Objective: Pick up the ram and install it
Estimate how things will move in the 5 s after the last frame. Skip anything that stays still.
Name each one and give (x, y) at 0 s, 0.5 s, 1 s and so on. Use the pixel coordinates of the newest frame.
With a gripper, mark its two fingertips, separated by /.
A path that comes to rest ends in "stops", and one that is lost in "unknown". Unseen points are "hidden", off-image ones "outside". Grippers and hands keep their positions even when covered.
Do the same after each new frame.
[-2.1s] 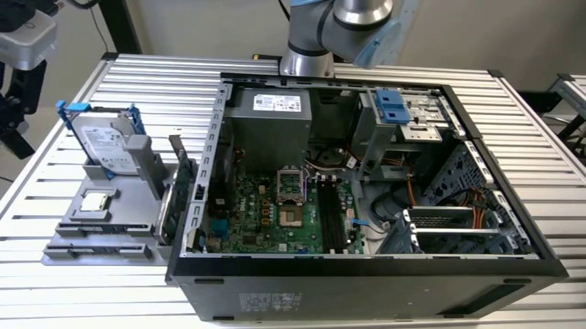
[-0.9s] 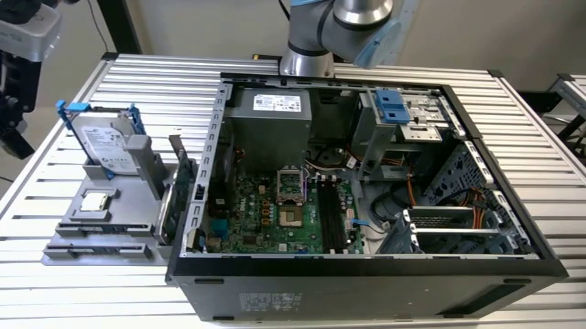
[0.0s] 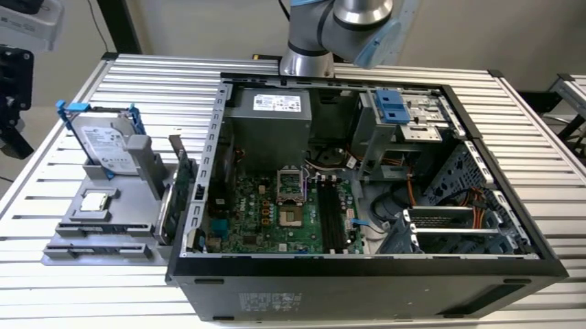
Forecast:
gripper: (21, 154)/(21, 154) (20, 155)/(20, 155) (19, 155)/(19, 155) (18, 155)/(18, 155) (18, 156)/(18, 156) (19, 157)/(19, 157) (26, 156)/(26, 156) (27, 157)/(27, 157) (35, 121)/(2, 183) (39, 125)/(6, 186) (44, 128)/(12, 189)

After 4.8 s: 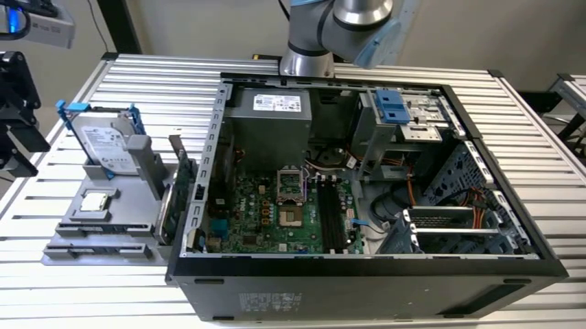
gripper: (41, 127)/(9, 188) (46, 130)/(15, 190) (49, 133)/(19, 193) (53, 137)/(23, 197) (56, 142)/(28, 201) (60, 146)/(32, 205) (64, 150)/(33, 208) (69, 154)/(35, 212) (73, 158)/(37, 215) (77, 161)/(39, 218) (81, 166)/(43, 222)

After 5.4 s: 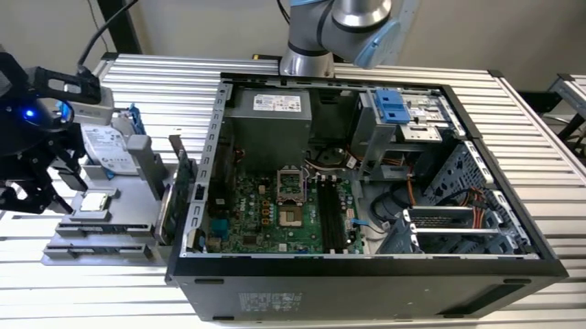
gripper: (85, 169)/(47, 225) (85, 173)/(52, 228) (85, 176)/(55, 232) (83, 179)/(54, 235) (86, 184)/(57, 239) (89, 188)/(61, 243) (90, 196)/(63, 252) (91, 202)/(64, 258) (92, 206)/(66, 261) (93, 209)/(67, 265) (94, 212)/(69, 267)

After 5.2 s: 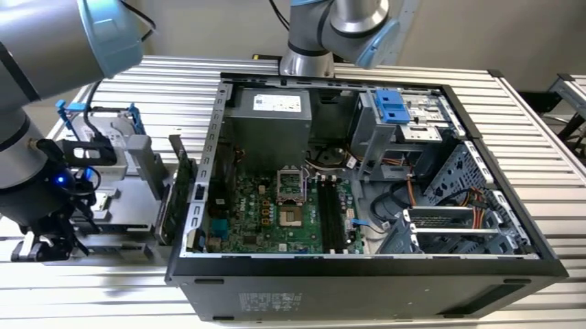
gripper: (95, 214)/(70, 269) (96, 217)/(71, 271) (97, 219)/(72, 273) (97, 220)/(73, 274) (97, 220)/(74, 274) (90, 249)/(90, 249) stops

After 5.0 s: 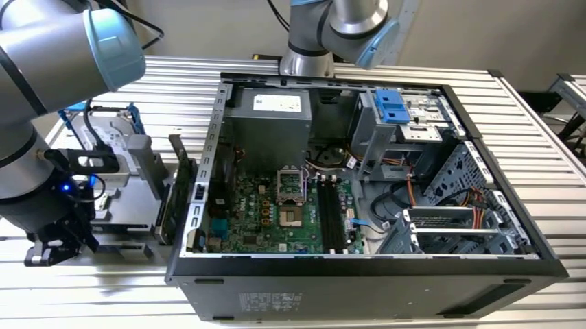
RAM stick: (96, 249) (96, 249) (94, 247) (91, 244) (87, 241) (82, 236) (75, 229) (68, 222) (59, 213) (49, 203) (41, 195)
gripper: (90, 249)/(90, 249) (90, 249)/(90, 249) (88, 248)/(88, 248) (85, 245)/(85, 245) (81, 241)/(81, 241) (77, 237)/(77, 237) (70, 231)/(70, 231) (62, 222)/(62, 222) (53, 214)/(53, 214) (43, 204)/(43, 204) (32, 193)/(32, 193)

